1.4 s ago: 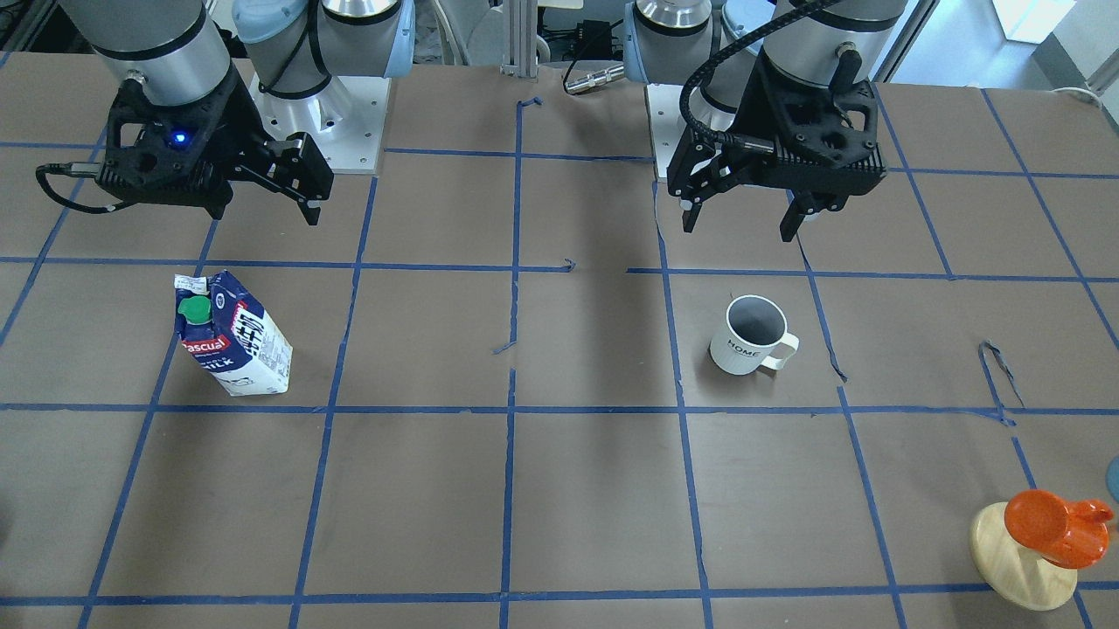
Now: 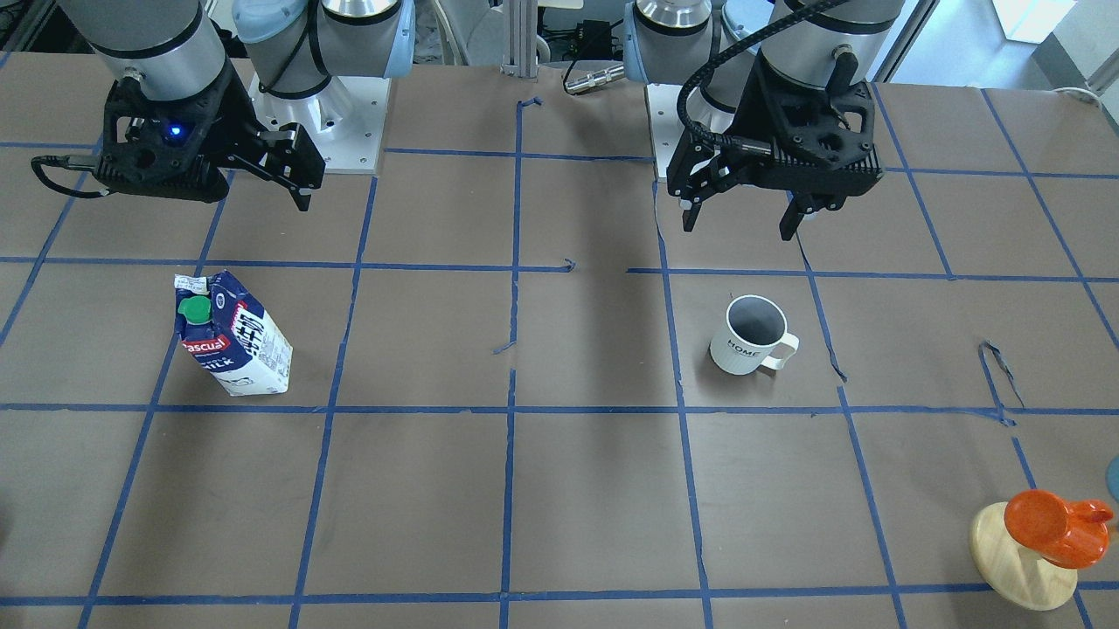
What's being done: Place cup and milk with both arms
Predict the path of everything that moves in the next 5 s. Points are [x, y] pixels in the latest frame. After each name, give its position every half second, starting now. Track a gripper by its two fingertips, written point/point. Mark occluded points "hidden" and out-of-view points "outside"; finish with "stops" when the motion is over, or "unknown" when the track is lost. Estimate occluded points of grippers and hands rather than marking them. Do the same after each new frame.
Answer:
white mug: [750, 335] [750, 335] [750, 335] [750, 335] [750, 335] [750, 335] [750, 335] [745, 337] [673, 314] [590, 288] [548, 276]
robot's left gripper: [780, 234]/[691, 227] [787, 235]/[698, 228] [788, 235]/[699, 229] [793, 235]/[704, 231] [770, 262]/[691, 258] [760, 313]/[693, 307] [747, 322]/[694, 315] [724, 325]/[718, 325] [704, 331]/[701, 331] [577, 293]/[574, 293] [505, 242]/[502, 242]
robot's right gripper: [300, 202]/[213, 196] [300, 203]/[213, 196] [296, 204]/[209, 197] [266, 223]/[181, 212] [228, 265]/[143, 260] [238, 293]/[155, 300] [234, 307]/[154, 312] [227, 316]/[156, 319] [232, 316]/[165, 318] [227, 317]/[176, 318] [212, 320]/[182, 320]

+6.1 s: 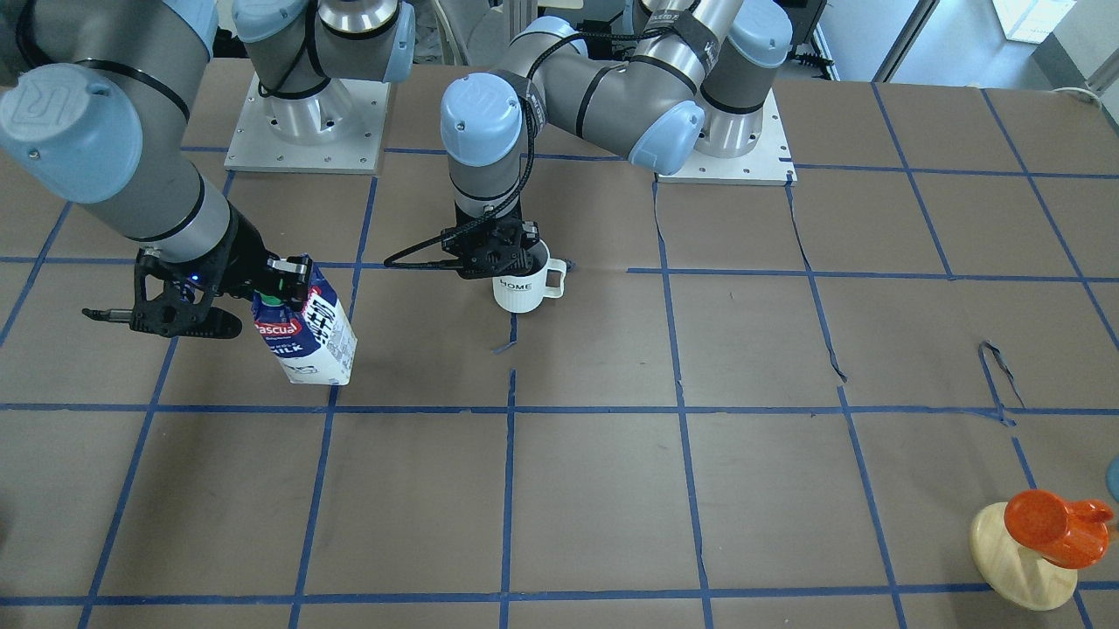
blue and white milk carton: [306, 325] [335, 307] [366, 292] [399, 287] [433, 281] [445, 278] [450, 276] stops
robot's left gripper: [495, 268]/[492, 269] [510, 269]/[476, 273] [534, 267]/[477, 268] [605, 243]/[533, 235] [688, 209]/[611, 200] [780, 202]/[697, 197] [791, 219]/[707, 212] [812, 230]/[722, 224] stops
robot's right gripper: [296, 300]/[267, 299] [316, 280]/[288, 279] [357, 259]/[329, 259] [391, 247]/[364, 247] [424, 248]/[398, 247] [448, 253]/[423, 250] [451, 249]/[426, 247] [451, 248]/[426, 246] [460, 248]/[414, 244] [444, 253]/[371, 254] [338, 255]/[254, 255]

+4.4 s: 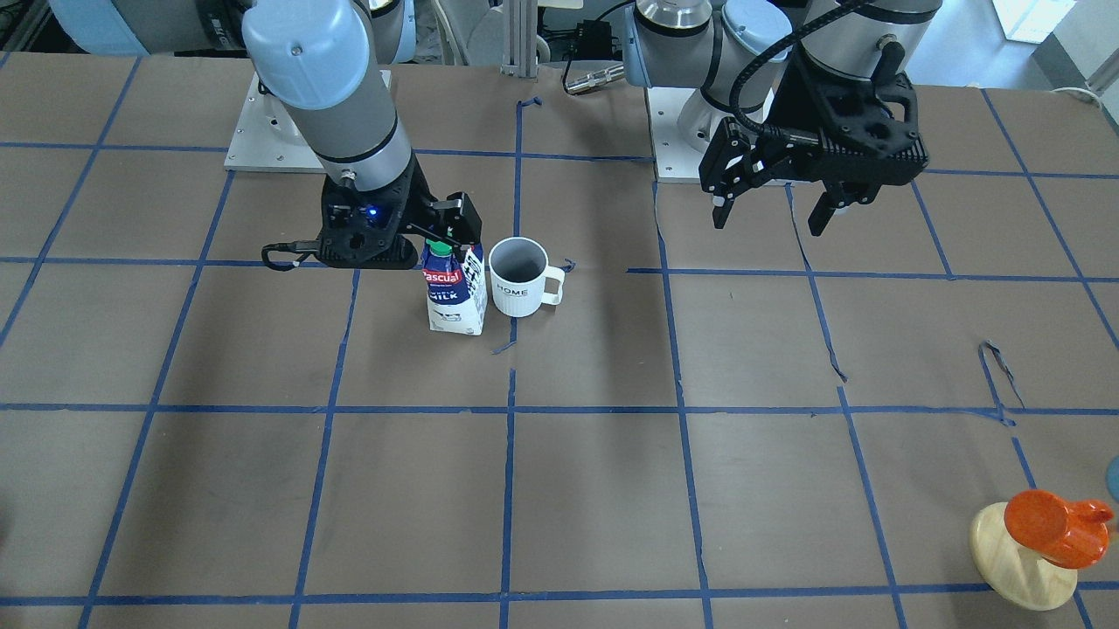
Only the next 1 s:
robot's right gripper: [453, 251]/[382, 251] [352, 258]/[270, 258] [291, 236]/[204, 234]

